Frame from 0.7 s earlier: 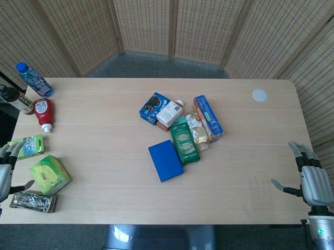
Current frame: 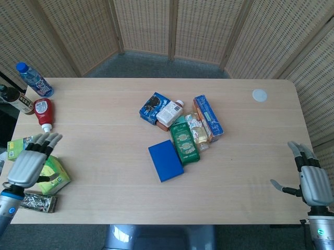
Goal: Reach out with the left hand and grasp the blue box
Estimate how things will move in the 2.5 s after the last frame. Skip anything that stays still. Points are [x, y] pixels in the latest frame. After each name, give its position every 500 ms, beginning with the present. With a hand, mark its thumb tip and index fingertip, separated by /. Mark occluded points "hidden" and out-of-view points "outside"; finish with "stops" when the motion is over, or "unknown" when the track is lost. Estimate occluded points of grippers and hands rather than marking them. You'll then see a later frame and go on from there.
left robot hand: [58, 174]/[62, 135] [112, 170]/[136, 148] [141, 170]/[169, 159] [156, 171]/[183, 165] [160, 172]/[190, 167] [161, 174]/[187, 169]
right robot hand: [271, 180]/[289, 142] [277, 176]/[297, 139] [286, 172]/[311, 136] [293, 169]/[322, 133] stops

